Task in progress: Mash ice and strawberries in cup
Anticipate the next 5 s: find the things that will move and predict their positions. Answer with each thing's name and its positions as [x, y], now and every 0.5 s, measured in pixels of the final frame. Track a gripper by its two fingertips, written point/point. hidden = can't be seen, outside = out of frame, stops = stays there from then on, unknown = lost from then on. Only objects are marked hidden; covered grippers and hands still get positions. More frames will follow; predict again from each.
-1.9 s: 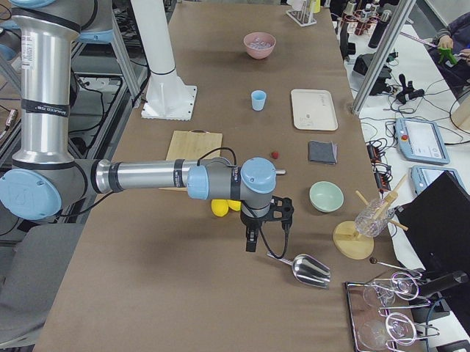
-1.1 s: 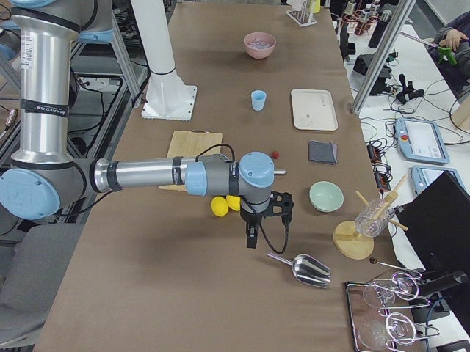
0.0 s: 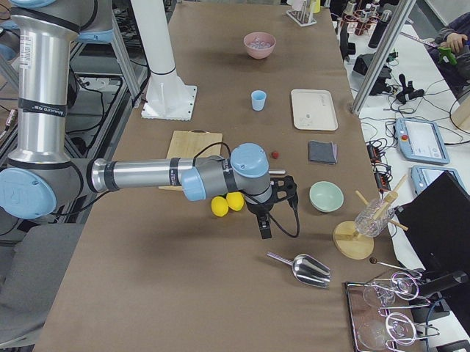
robot's left gripper: outside outside [269, 7]/[265, 12] [265, 19]/[260, 23] [266, 30]/[256, 34] [273, 34]/[260, 37] [270, 42]/[257, 44] [270, 43]/[257, 44] [270, 42]/[257, 42] [267, 43]/[254, 42] [264, 47]/[251, 45]
robot's right gripper: [263, 210]/[267, 235] [268, 201]/[272, 226] [269, 192]/[272, 217] [269, 192]/[272, 216] [268, 193]/[271, 217] [266, 195]/[268, 219] [264, 197]/[266, 221] [261, 198]/[263, 223] [259, 201]/[260, 225] stops

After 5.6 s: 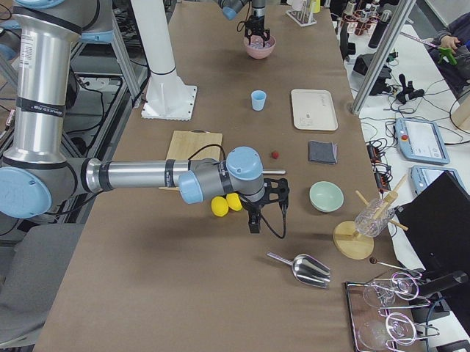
clear ice cube: [254, 45] [254, 45] [254, 45] [254, 45] [254, 45] [256, 43] [263, 37] [269, 30] [267, 35] [262, 44] [256, 61]
robot's left gripper: [263, 48]/[250, 46] [261, 49]/[249, 47] [260, 51]/[247, 48] [259, 51]/[247, 49] [256, 51]/[249, 49] [257, 48]/[250, 47] [266, 38]/[259, 37] [271, 31]/[265, 32] [271, 33]/[269, 34] [261, 46]/[261, 47] [252, 66]/[254, 68]

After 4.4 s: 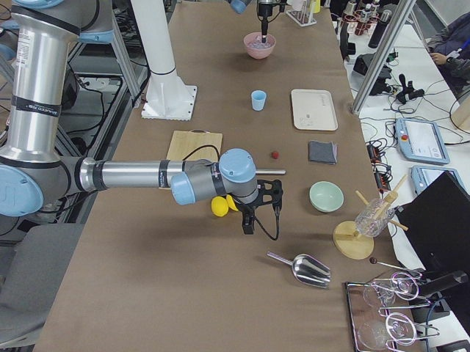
clear ice cube: [264, 40] [258, 58] [252, 75] [255, 82] [259, 87] [259, 89] [259, 91] hidden hidden hidden hidden
robot's left gripper: [263, 42]/[263, 44] [252, 62]/[254, 64] [251, 76]/[253, 78] [253, 82]/[255, 85] [257, 86]/[259, 89] [259, 89]/[261, 92] [257, 90]/[259, 93] [258, 89]/[262, 93] [257, 85]/[261, 90] [255, 71]/[255, 77] [258, 50]/[256, 58]

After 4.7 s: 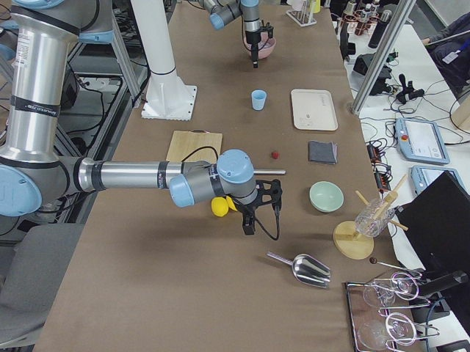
robot's left gripper: [257, 63]/[256, 69] [259, 45]/[257, 52] [261, 38]/[257, 46] [259, 39]/[254, 46] [259, 43]/[254, 49] [258, 46]/[255, 50] [258, 46]/[255, 50] [259, 46]/[256, 50] [259, 47]/[257, 50] [260, 45]/[258, 47] [267, 41]/[266, 42]

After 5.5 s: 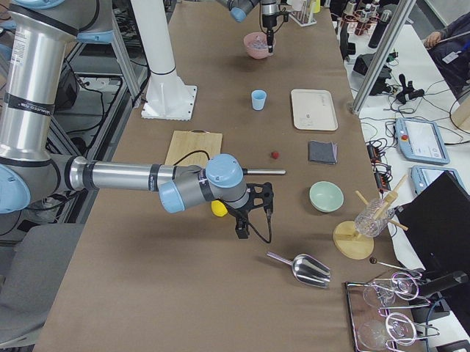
clear ice cube: [270, 51] [268, 71] [265, 84] hidden hidden hidden hidden hidden hidden hidden hidden
robot's left gripper: [271, 52]/[270, 53] [268, 71]/[269, 72] [264, 84]/[265, 85] [262, 87]/[263, 88] [259, 82]/[261, 87] [265, 52]/[264, 61] [276, 19]/[272, 29] outside/[266, 7] outside/[262, 1] stops
robot's right gripper: [247, 208]/[247, 233] [247, 208]/[247, 233] [247, 208]/[247, 233] [246, 208]/[247, 233] [247, 207]/[247, 232] [247, 208]/[247, 233] [247, 207]/[247, 232] [255, 198]/[255, 222] [274, 172]/[273, 194] [279, 148]/[278, 165] [274, 141]/[274, 156]

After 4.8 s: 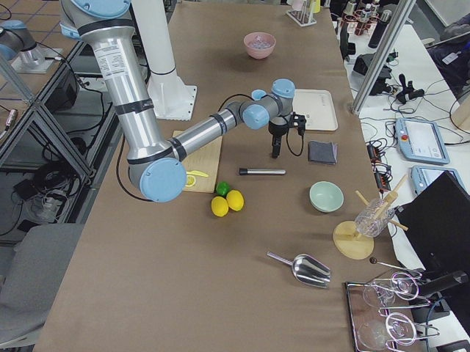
red strawberry: [275, 155] [275, 155] [275, 155] [275, 154] [276, 153] [279, 140] [275, 114] [263, 94] [256, 91] [257, 91] hidden
robot's right gripper: [275, 142]/[275, 157] [276, 146]/[277, 160] [277, 147]/[277, 162] [275, 148]/[275, 162] [276, 152]/[275, 158] [281, 136]/[281, 141] [279, 112]/[280, 116] [263, 91]/[263, 95] [257, 88]/[256, 92] [258, 88]/[257, 92] [261, 84]/[261, 94]

